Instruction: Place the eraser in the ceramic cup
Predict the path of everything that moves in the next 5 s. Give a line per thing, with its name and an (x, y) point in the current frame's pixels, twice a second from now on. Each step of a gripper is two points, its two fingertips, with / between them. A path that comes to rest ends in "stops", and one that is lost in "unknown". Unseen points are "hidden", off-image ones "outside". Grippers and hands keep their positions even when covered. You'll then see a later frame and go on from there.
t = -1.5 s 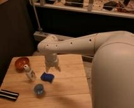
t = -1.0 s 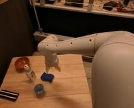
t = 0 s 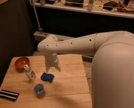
robot's right gripper: (47, 71)/(60, 70) (47, 71)/(60, 70) (46, 71)/(60, 69) (35, 75)/(47, 68) (22, 85)/(33, 73) (11, 92)/(21, 78) (3, 96)/(13, 81) outside/(8, 85) outside/(3, 88) outside outside/(1, 86)

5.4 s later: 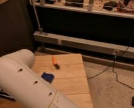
black and white striped eraser: (9, 95) (9, 95) (9, 95) (8, 92) (7, 89) (8, 84) (11, 78) (16, 76) (22, 76) (25, 77) (28, 77)
robot's right gripper: outside/(3, 86) outside/(4, 87) outside/(4, 89) outside/(4, 89) outside/(2, 84) outside/(2, 74) outside/(4, 70) (8, 68)/(9, 68) (14, 68)/(15, 67) (18, 68)/(19, 67) (22, 68)/(23, 67)

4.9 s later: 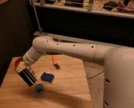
black and white striped eraser: (27, 77) (30, 78) (32, 80) (33, 83) (32, 86) (32, 85) (32, 83) (33, 82) (33, 81) stops
robot's right gripper: (21, 68)/(22, 67) (24, 70)/(25, 69) (26, 73)/(26, 72) (26, 76)/(27, 76) (25, 78)/(25, 78) (25, 79)/(25, 79) (26, 78)/(26, 77) (25, 76)/(24, 76) (25, 76)/(25, 76) (26, 76)/(25, 76) (25, 75)/(25, 75)

